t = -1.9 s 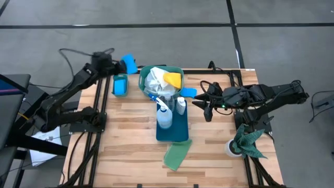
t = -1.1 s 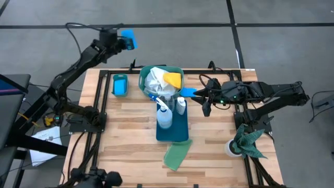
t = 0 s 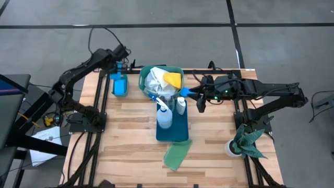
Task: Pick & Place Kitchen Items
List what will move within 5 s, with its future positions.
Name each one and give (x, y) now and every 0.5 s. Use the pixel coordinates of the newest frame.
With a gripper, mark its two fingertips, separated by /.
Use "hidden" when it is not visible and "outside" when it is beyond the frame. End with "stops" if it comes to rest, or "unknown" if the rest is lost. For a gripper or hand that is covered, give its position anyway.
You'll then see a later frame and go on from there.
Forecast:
blue sponge: (116, 72) (118, 77) (119, 80) (119, 82) (120, 84) stops
robot's left gripper: (111, 70)/(111, 70) (113, 78)/(113, 78) (114, 80)/(114, 80) (115, 84)/(115, 84) (116, 84)/(116, 84) (116, 84)/(116, 84) (117, 84)/(117, 84) (115, 84)/(117, 85) (115, 83)/(119, 83) (116, 76)/(119, 76) (127, 71)/(129, 73)

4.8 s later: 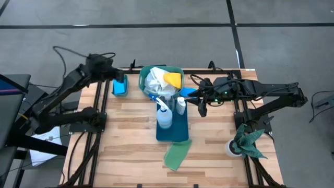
robot's left gripper: (122, 71)/(125, 72) (133, 82)/(134, 85) (133, 94)/(133, 97) (129, 102)/(128, 105) (127, 108)/(126, 111) (121, 109)/(120, 112) (122, 109)/(121, 112) (119, 103)/(119, 106) (115, 97)/(115, 99) stops
robot's right gripper: (186, 100)/(188, 96) (186, 101)/(188, 97) (186, 106)/(188, 103) (188, 119)/(190, 117) (181, 134)/(183, 133) (179, 146)/(182, 145) (180, 148)/(183, 147) (177, 162)/(180, 160) (175, 160)/(178, 160) (175, 152)/(179, 152) (179, 150)/(183, 150)

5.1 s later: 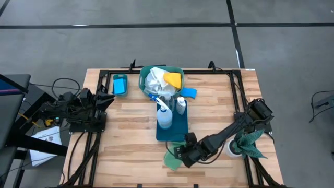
green cloth: (177, 154) (176, 154) (179, 156) (181, 156) (179, 160) (167, 167) (155, 151) (147, 140) (143, 136) (140, 132) (139, 133)
robot's left gripper: (115, 96)/(114, 99) (115, 96)/(114, 99) (116, 97)/(115, 100) (116, 97)/(115, 100) (116, 98)/(115, 100) (116, 99)/(115, 101) (123, 112)/(121, 115) (128, 127)/(125, 129) (137, 127)/(132, 136) (140, 130)/(136, 138) (139, 131)/(137, 136)
robot's right gripper: (180, 150)/(184, 150) (175, 158)/(178, 157) (178, 163)/(182, 162) (182, 164)/(184, 163) (181, 167)/(181, 167) (172, 175)/(172, 175) (160, 155)/(160, 155) (151, 144)/(151, 144) (147, 139)/(147, 139) (146, 135)/(146, 135) (145, 135)/(145, 135)

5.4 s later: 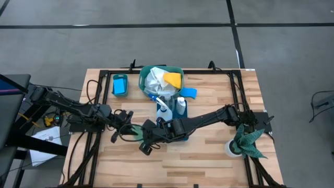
green cloth: (138, 134) (139, 136) (138, 138) (138, 140) (139, 142) (140, 141) (141, 141) (141, 139) (143, 136) (144, 132) (146, 127)
robot's left gripper: (138, 134)/(138, 135) (137, 135)/(137, 135) (137, 135)/(137, 135) (136, 137)/(136, 137) (136, 138)/(136, 138) (136, 137)/(136, 137) (137, 136)/(137, 136) (138, 135)/(138, 135) (140, 130)/(140, 130) (141, 126)/(141, 126) (142, 123)/(142, 123)
robot's right gripper: (144, 135)/(144, 135) (143, 136)/(144, 134) (138, 132)/(142, 128) (136, 130)/(139, 125) (137, 120)/(138, 119) (140, 110)/(140, 110) (143, 101)/(143, 101) (168, 88)/(168, 88) (205, 70)/(205, 70) (201, 94)/(201, 94) (200, 104)/(200, 104)

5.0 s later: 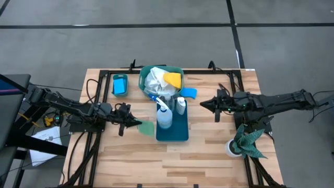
green cloth: (146, 127) (144, 119) (143, 111) (142, 100) (142, 88) (148, 84) (156, 75) (158, 73) (162, 73) (165, 77) (164, 81)
robot's left gripper: (142, 123)/(142, 123) (140, 120)/(140, 120) (139, 112)/(139, 112) (133, 95)/(133, 95) (136, 87)/(136, 87) (142, 81)/(142, 81) (150, 74)/(150, 74) (154, 71)/(154, 71) (158, 73)/(158, 73) (163, 72)/(163, 72) (161, 78)/(161, 78)
robot's right gripper: (200, 104)/(200, 104) (211, 105)/(211, 105) (218, 105)/(218, 105) stops

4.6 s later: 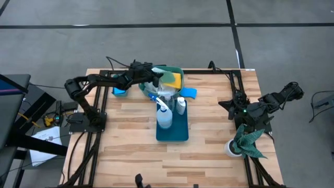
robot's left gripper: (163, 74)/(163, 74) (160, 79)/(160, 79) (161, 76)/(162, 77) (161, 74)/(163, 76) (157, 66)/(160, 68) (138, 70)/(141, 72) (137, 76)/(141, 76) (137, 78)/(141, 79) (139, 80)/(142, 80) (140, 79)/(143, 79) (137, 78)/(139, 79)

